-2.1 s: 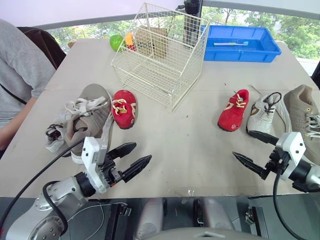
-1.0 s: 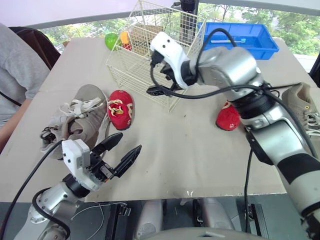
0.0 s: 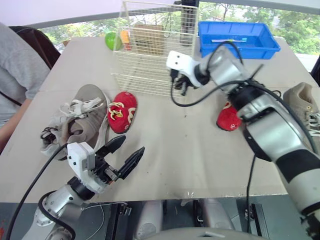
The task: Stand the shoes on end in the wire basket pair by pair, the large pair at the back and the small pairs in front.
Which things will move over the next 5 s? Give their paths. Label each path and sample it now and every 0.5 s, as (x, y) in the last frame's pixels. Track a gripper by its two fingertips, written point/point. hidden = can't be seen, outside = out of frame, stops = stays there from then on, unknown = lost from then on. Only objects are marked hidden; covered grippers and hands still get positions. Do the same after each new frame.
cream wire basket: (155, 52) (184, 55) (191, 59) (188, 67) (185, 76) (185, 76) (184, 76) (186, 76) (186, 76) (184, 76) (181, 76)
large taupe sneaker: (85, 122) (85, 122) (87, 121) (84, 124) (84, 124) (84, 124) (85, 124) (88, 123) (108, 112) (152, 89) (196, 66)
left gripper: (126, 136)/(145, 148) (125, 136)/(143, 148) (122, 139)/(141, 150) (120, 140)/(139, 151) (118, 140)/(137, 153) (118, 140)/(137, 153) (70, 143)/(98, 143) (53, 145)/(81, 140) (86, 128)/(100, 128) (122, 97)/(129, 105) (159, 66)/(157, 82)
right gripper: (178, 83)/(175, 87) (206, 88)/(203, 92) (213, 96)/(211, 100) (212, 105)/(210, 109) (210, 116)/(208, 121) (200, 104)/(199, 124) (192, 97)/(189, 133) (186, 109)/(182, 144) (188, 96)/(185, 128) (196, 68)/(194, 94) (204, 41)/(203, 59)

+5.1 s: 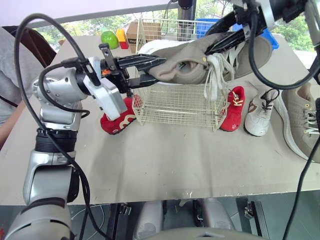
cream wire basket: (181, 76) (179, 76) (193, 75) (189, 74) (186, 74) (186, 74) (186, 74) (187, 74) (185, 74) (181, 76) (182, 76)
large taupe sneaker: (205, 61) (206, 52) (177, 48) (182, 39) (179, 6) (172, 21) (168, 34) (170, 35) (169, 36) (165, 37) (166, 38)
large taupe sneaker: (302, 121) (302, 121) (309, 124) (308, 123) (306, 122) (306, 122) (306, 122) (307, 123) (304, 121) (298, 119) (298, 120)
small white shoe: (57, 139) (54, 140) (65, 130) (62, 131) (61, 134) (61, 134) (61, 134) (62, 133) (61, 134) stops
small red shoe: (122, 116) (120, 115) (130, 111) (128, 112) (126, 113) (126, 113) (126, 112) (127, 112) (126, 112) stops
left gripper: (166, 59)/(162, 77) (106, 21)/(120, 26) (164, 52)/(171, 58) (161, 43)/(169, 47) (151, 0)/(159, 0) (154, 17)/(159, 21) (154, 27)/(157, 35) (140, 13)/(147, 22) (155, 53)/(164, 67) (190, 127)/(199, 151) (193, 125)/(205, 151)
right gripper: (206, 35)/(205, 52) (212, 31)/(209, 38) (194, 33)/(190, 40) (198, 24)/(193, 32) (234, 38)/(210, 67) (239, 54)/(215, 81) (245, 67)/(221, 93) (251, 71)/(227, 93) outside outside (302, 104)/(303, 120)

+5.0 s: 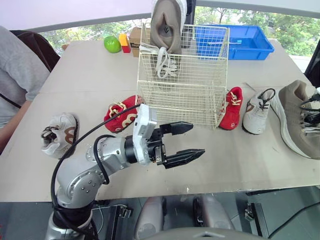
large taupe sneaker: (166, 38) (159, 36) (166, 34) (160, 36) (162, 35) (161, 35) (161, 35) (164, 35) (166, 36) (169, 36) (171, 36)
large taupe sneaker: (298, 120) (302, 40) (199, 1) (199, 14) (208, 16) (199, 34) (199, 37) (203, 39) (205, 40) (206, 41) (209, 41)
small white shoe: (60, 136) (57, 140) (60, 136) (55, 140) (55, 139) (55, 139) (55, 139) (57, 138) (59, 136) (61, 134) (61, 82)
left gripper: (193, 125)/(205, 151) (190, 117)/(203, 139) (147, 109)/(165, 124) (137, 108)/(157, 121) (138, 105)/(157, 119) (133, 107)/(152, 121) (106, 115)/(127, 121) (89, 118)/(111, 121) (64, 135)/(88, 133) (30, 157)/(57, 148) (42, 105)/(61, 98)
right gripper: (302, 104)/(303, 120) (319, 32)/(318, 50) (220, 0)/(213, 0) (220, 0)/(212, 6) (223, 6)/(214, 13) (215, 33)/(198, 42) (212, 59)/(195, 81) (208, 100)/(200, 131) (203, 118)/(199, 149) (199, 117)/(194, 148) (199, 99)/(194, 132)

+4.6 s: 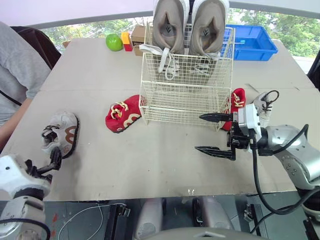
small white shoe: (61, 134) (61, 69) (110, 44) (190, 75) (200, 81) (185, 73) (177, 57) (173, 59) (169, 66) (166, 73) (165, 73)
left gripper: (30, 157)/(57, 148) (45, 91)/(62, 86) (92, 60)/(101, 63) (159, 75)/(160, 90) (145, 62)/(153, 80) (166, 71)/(175, 79) (165, 63)/(172, 67) (154, 58)/(163, 66) (143, 55)/(154, 69) (132, 52)/(145, 73) (157, 90)/(168, 113)
right gripper: (199, 117)/(195, 148) (199, 94)/(193, 128) (202, 59)/(197, 96) (207, 44)/(204, 74) (210, 70)/(207, 80) (197, 72)/(193, 77) (198, 63)/(189, 74) (209, 69)/(197, 85) (221, 81)/(207, 100) (234, 92)/(217, 115) (251, 96)/(240, 113)

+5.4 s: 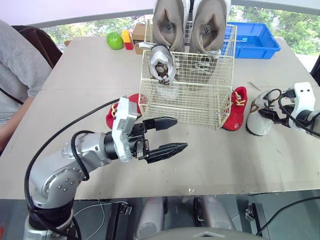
cream wire basket: (187, 74) (187, 74) (187, 74) (186, 73) (186, 72) (185, 72) (184, 73) (183, 73) (184, 72) (180, 71) (178, 71)
large taupe sneaker: (170, 34) (170, 36) (169, 36) (168, 35) (167, 35) (166, 36) (166, 36) (165, 36) (167, 35) (163, 33) (161, 33)
large taupe sneaker: (209, 38) (207, 40) (207, 40) (206, 40) (206, 39) (206, 40) (205, 40) (203, 40) (207, 39) (203, 37) (201, 37)
small white shoe: (165, 73) (165, 74) (165, 74) (164, 74) (164, 73) (163, 74) (163, 74) (162, 74) (163, 73) (158, 71) (156, 70)
small white shoe: (261, 113) (262, 112) (251, 90) (236, 62) (222, 34) (210, 56) (200, 78) (195, 83) (197, 83) (192, 82) (189, 81)
small red shoe: (126, 112) (127, 113) (127, 113) (126, 113) (125, 113) (125, 114) (124, 114) (123, 115) (124, 114) (121, 115) (119, 116)
left gripper: (177, 121)/(187, 145) (181, 119)/(194, 143) (174, 117)/(188, 140) (165, 116)/(180, 137) (156, 115)/(171, 133) (153, 114)/(169, 131) (144, 115)/(161, 129) (123, 119)/(141, 127) (133, 124)/(149, 135) (138, 125)/(154, 137) (139, 123)/(156, 135)
right gripper: (265, 98)/(258, 111) (265, 104)/(262, 111) (258, 84)/(253, 88) (248, 57)/(241, 61) (239, 29)/(230, 33) (229, 53)/(216, 59) (219, 80)/(206, 92) (212, 93)/(202, 113) (197, 60)/(184, 79) (192, 68)/(178, 82) (191, 66)/(177, 80)

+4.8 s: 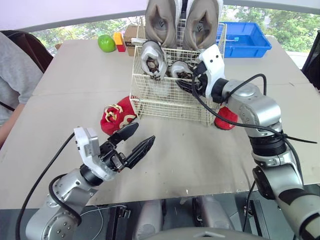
small white shoe: (190, 81) (189, 82) (188, 83) (189, 83) (192, 79) (202, 74) (195, 77) stops
left gripper: (138, 124)/(155, 136) (140, 121)/(157, 134) (141, 120)/(158, 133) (140, 120)/(157, 133) (139, 120)/(157, 133) (140, 119)/(157, 132) (141, 119)/(158, 133) (141, 119)/(157, 132) (128, 120)/(147, 131) (97, 125)/(119, 130) (101, 122)/(121, 127)
right gripper: (190, 67)/(175, 81) (193, 65)/(178, 79) (194, 64)/(181, 78) (190, 66)/(183, 75) (195, 63)/(190, 70) (214, 64)/(209, 71) (204, 68)/(199, 74) (206, 69)/(198, 74) (208, 77)/(195, 88) (203, 91)/(191, 118) (198, 101)/(187, 132)

